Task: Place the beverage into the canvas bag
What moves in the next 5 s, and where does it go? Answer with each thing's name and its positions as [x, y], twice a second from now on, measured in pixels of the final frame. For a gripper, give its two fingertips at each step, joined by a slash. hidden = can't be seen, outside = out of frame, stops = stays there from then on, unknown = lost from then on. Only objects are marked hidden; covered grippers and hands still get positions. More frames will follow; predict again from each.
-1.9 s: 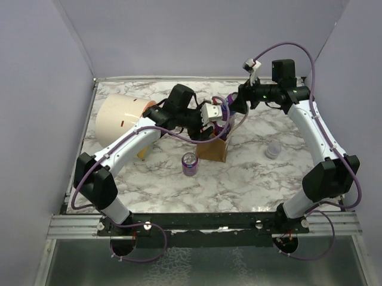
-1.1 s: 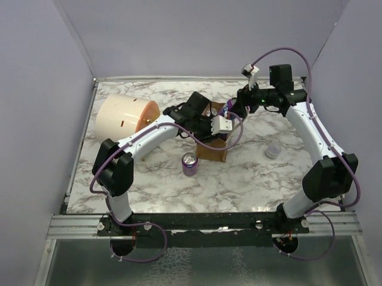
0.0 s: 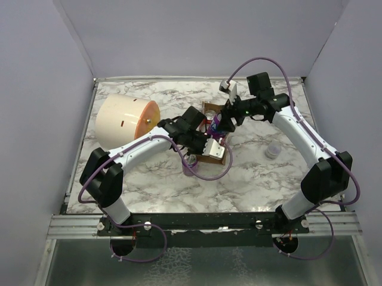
purple soda can: [218, 125] [217, 130] [217, 133] hidden hidden hidden hidden hidden hidden hidden hidden
robot's right gripper: [217, 128]/[222, 118] [215, 139]/[220, 128] [209, 145]/[214, 134] [205, 149]/[213, 140] [202, 151]/[210, 142] [203, 152]/[211, 143] [202, 152]/[210, 143] [203, 154]/[211, 143] [202, 154]/[212, 141] [202, 153]/[212, 140] [203, 146]/[213, 132]

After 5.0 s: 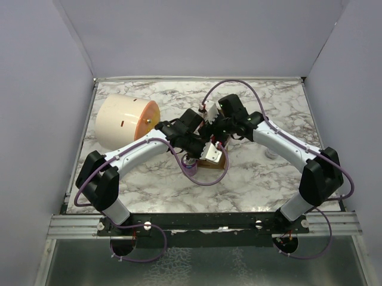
purple soda can: [190, 164] [190, 164] [190, 164] [190, 164] [190, 164] [190, 165] [190, 166] [190, 168] [198, 156] [212, 136] [221, 125]
robot's left gripper: [209, 160]/[209, 160] [210, 159]/[209, 161] [211, 146]/[206, 164] [185, 150]/[184, 173] [182, 152]/[183, 174] [189, 155]/[189, 174] [191, 158]/[192, 173] [189, 163]/[187, 178] [200, 141]/[197, 159] [212, 117]/[216, 133] [217, 113]/[222, 127]
robot's right gripper: [203, 146]/[213, 133] [214, 127]/[226, 114] [229, 116]/[242, 100] [242, 115]/[256, 100] [245, 118]/[260, 103] [245, 119]/[260, 105] [245, 120]/[260, 106] [246, 121]/[261, 106] [246, 128]/[260, 111] [244, 133]/[257, 118] [240, 133]/[252, 122]

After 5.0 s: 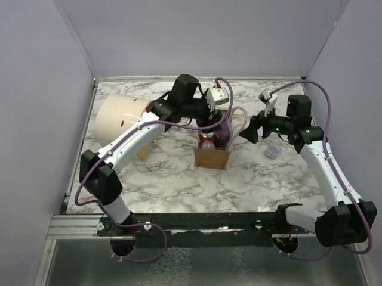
purple soda can: [221, 125] [222, 131] [222, 135] [222, 138] [221, 141] [221, 144] hidden hidden hidden [220, 147] [220, 147]
robot's left gripper: [217, 113]/[222, 127] [217, 121]/[222, 134] [219, 123]/[223, 136] [219, 130]/[222, 143] [221, 134]/[223, 148] [221, 136]/[222, 150] [221, 138]/[221, 151] [221, 138]/[221, 152] [221, 138]/[221, 152] [220, 136]/[220, 152] [221, 134]/[220, 152]
robot's right gripper: [240, 133]/[251, 122] [237, 129]/[243, 123] [237, 127]/[240, 124] stops

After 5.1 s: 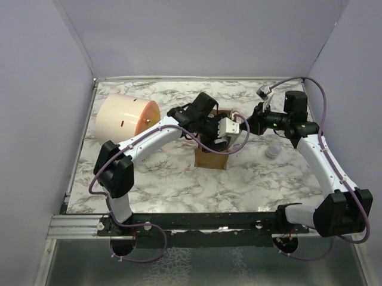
robot's left gripper: [221, 133]/[220, 151] [207, 111]/[209, 135] [148, 83]/[168, 100] [124, 80]/[149, 91] [115, 80]/[142, 88] [112, 87]/[139, 95] [113, 96]/[139, 104] [110, 97]/[136, 104] [111, 98]/[137, 105] [110, 98]/[136, 105] [108, 95]/[135, 103]
robot's right gripper: [239, 125]/[240, 125] [239, 127]/[246, 118] [247, 126]/[263, 112] [263, 113]/[286, 104] [272, 107]/[297, 98] [276, 114]/[303, 105] [280, 116]/[308, 107] [282, 118]/[310, 110] [282, 118]/[310, 110] [282, 117]/[310, 109] [281, 115]/[310, 107]

